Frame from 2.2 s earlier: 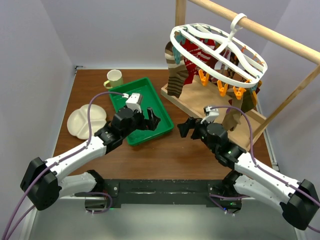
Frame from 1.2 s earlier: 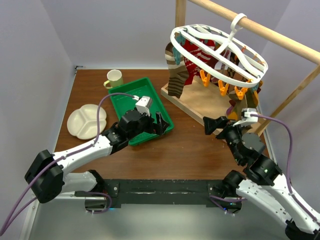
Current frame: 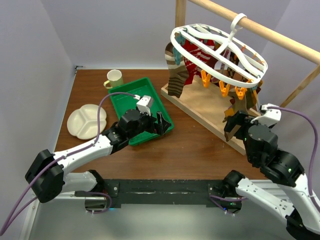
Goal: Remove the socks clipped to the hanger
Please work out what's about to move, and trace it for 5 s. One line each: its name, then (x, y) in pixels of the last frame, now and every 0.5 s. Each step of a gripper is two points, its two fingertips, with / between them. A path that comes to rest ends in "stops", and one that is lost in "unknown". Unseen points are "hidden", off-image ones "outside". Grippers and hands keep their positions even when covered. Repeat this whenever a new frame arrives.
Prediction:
white clip hanger: (219, 56) (219, 56) (219, 56) (217, 54) (214, 49) stops
brown sock: (236, 116) (235, 116) (230, 115) (217, 113) (194, 112) stops
olive sock with orange heel: (242, 106) (242, 106) (243, 105) (239, 106) (228, 109) (227, 109) (225, 108) (221, 107) (222, 108) (220, 110) (219, 111)
beige sock with striped cuff: hidden hidden hidden hidden hidden hidden hidden (235, 103) (235, 103) (234, 107) (231, 111)
robot's left gripper: (157, 119)/(170, 124) (157, 119)/(170, 124) (159, 120)/(172, 125) (167, 118)/(177, 125) (171, 114)/(180, 124) (180, 112)/(187, 123) (188, 123)/(188, 123) (187, 122)/(187, 122) (187, 120)/(187, 120) stops
robot's right gripper: (230, 116)/(249, 121) (234, 116)/(253, 121) (230, 116)/(235, 117) (209, 114)/(209, 114) (187, 114)/(187, 114) (186, 116)/(186, 116) (188, 119)/(188, 119) (193, 116)/(201, 113) (205, 100)/(214, 99) (205, 92)/(215, 92) (212, 93)/(222, 93)

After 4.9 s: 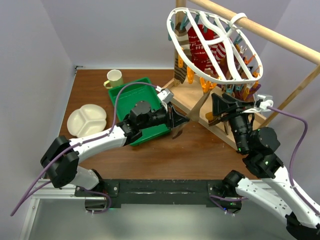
white clip hanger: (215, 49) (215, 49) (215, 49) (215, 49) (215, 48) (216, 50) (217, 54) (219, 56) (221, 58) (221, 57) (219, 56)
brown sock: (193, 113) (193, 113) (193, 113) (194, 113) (194, 113) (187, 115) (178, 116) (170, 110) (152, 105) (143, 108) (139, 101)
olive sock with orange heel: (219, 111) (219, 111) (219, 111) (219, 111) (219, 111) (222, 111) (230, 109) (243, 105) (247, 104) (247, 104) (243, 106)
robot's left gripper: (189, 119)/(189, 119) (190, 119)/(190, 119) (190, 119)/(190, 119) (192, 119)/(192, 119) (191, 119)/(191, 119) (190, 118)/(190, 118) (184, 112)/(184, 112) (177, 107)/(177, 107) (154, 94)/(154, 94) (140, 97)/(154, 95) (138, 93)/(153, 92)
robot's right gripper: (213, 93)/(223, 93) (202, 93)/(212, 92) (207, 86)/(216, 86) (207, 81)/(217, 82) (213, 79)/(215, 80) (214, 79)/(216, 80) (208, 82)/(223, 84) (211, 96)/(226, 98) (208, 103)/(224, 105) (205, 107)/(221, 108) (204, 108)/(221, 110)

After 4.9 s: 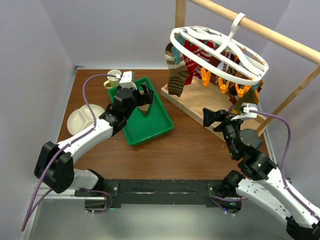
white clip hanger: (219, 56) (218, 55) (217, 54) (217, 54) (218, 56) (219, 56) (217, 53) (216, 52) (216, 51) stops
olive sock with orange heel: (245, 105) (239, 108) (235, 109) (236, 107) (238, 106) (220, 109) (211, 110) (211, 114) (209, 114) (207, 115) (206, 114)
robot's left gripper: (137, 92)/(152, 91) (151, 98)/(165, 100) (160, 100)/(173, 104) (160, 98)/(173, 104) (167, 103)/(177, 110) (171, 107)/(181, 114) (168, 109)/(178, 116) (175, 113)/(182, 121) (183, 117)/(187, 128) (188, 119)/(190, 132) (190, 120)/(191, 133)
robot's right gripper: (204, 108)/(221, 110) (215, 108)/(232, 112) (226, 114)/(241, 121) (210, 110)/(224, 116) (224, 112)/(224, 112) (209, 107)/(209, 107) (201, 110)/(201, 110) (203, 114)/(203, 114) (195, 123)/(195, 123) (192, 126)/(192, 126) (190, 127)/(190, 127)

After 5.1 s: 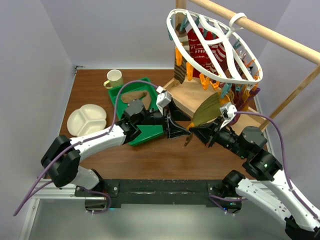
olive sock with orange heel: (206, 113) (208, 115) (208, 114) (207, 113) (207, 112) (207, 109) (206, 109) (205, 109) (203, 108) (198, 105) (196, 102)
robot's left gripper: (190, 120)/(191, 132) (192, 115)/(193, 128) (205, 96)/(207, 109) (207, 104)/(206, 118) (206, 111)/(205, 119) (206, 111)/(206, 111) (206, 107)/(206, 107) (206, 107)/(206, 107) (205, 106)/(205, 106) (199, 101)/(199, 101) (196, 99)/(196, 99)
robot's right gripper: (190, 127)/(190, 127) (194, 130)/(194, 130) (192, 132)/(192, 132) (190, 131)/(190, 131) (191, 130)/(191, 130) (190, 129)/(199, 123) (217, 112)/(231, 112) (212, 94)/(227, 93) (212, 89)/(228, 87) (207, 90)/(224, 86) (207, 87)/(222, 83)

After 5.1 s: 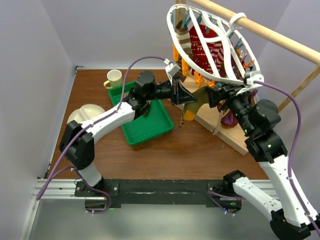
white clip hanger: (214, 47) (214, 46) (214, 46) (214, 46) (215, 47) (216, 50) (218, 54) (220, 56) stops
olive sock with orange heel: (195, 102) (195, 101) (195, 101) (194, 101) (187, 102) (171, 103) (155, 99) (150, 110) (147, 116) stops
beige sock with striped cuff: (222, 112) (221, 112) (221, 111) (220, 111) (220, 112) (226, 110) (238, 108) (242, 106) (244, 104) (245, 103) (242, 104)
robot's left gripper: (196, 99)/(196, 99) (195, 98)/(195, 98) (195, 98)/(195, 98) (194, 99)/(194, 99) (189, 99)/(189, 99) (179, 98)/(179, 98) (159, 88)/(159, 88) (141, 97)/(152, 96) (132, 94)/(147, 93) (151, 110)/(163, 113) (154, 113)/(165, 117)
robot's right gripper: (208, 87)/(222, 83) (213, 92)/(225, 89) (208, 83)/(220, 81) (214, 80)/(216, 80) (215, 80)/(217, 80) (206, 87)/(224, 86) (212, 105)/(229, 103) (207, 111)/(223, 111) (216, 115)/(233, 120) (228, 115)/(246, 124) (229, 112)/(247, 122)

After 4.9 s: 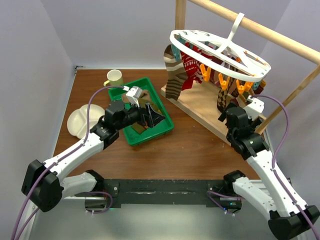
white clip hanger: (221, 57) (220, 56) (219, 56) (219, 56) (218, 54) (217, 53) stops
beige sock with striped cuff: (242, 104) (242, 104) (239, 105) (235, 106) (225, 106) (216, 106) (209, 106) (209, 107) (209, 106) (208, 105) (206, 103)
robot's left gripper: (153, 113)/(165, 117) (154, 113)/(165, 118) (155, 113)/(165, 118) (157, 114)/(166, 119) (165, 116)/(171, 122) (182, 116)/(188, 122) (192, 116)/(197, 122) (199, 121)/(199, 121) (197, 119)/(197, 119) (195, 119)/(195, 119) (192, 115)/(192, 115)
robot's right gripper: (228, 113)/(246, 123) (230, 110)/(246, 120) (233, 110)/(240, 115) (224, 111)/(224, 111) (205, 112)/(205, 112) (199, 113)/(199, 113) (197, 112)/(197, 112) (196, 111)/(197, 111) (204, 116)/(216, 114) (223, 114)/(236, 115) (233, 103)/(246, 106)

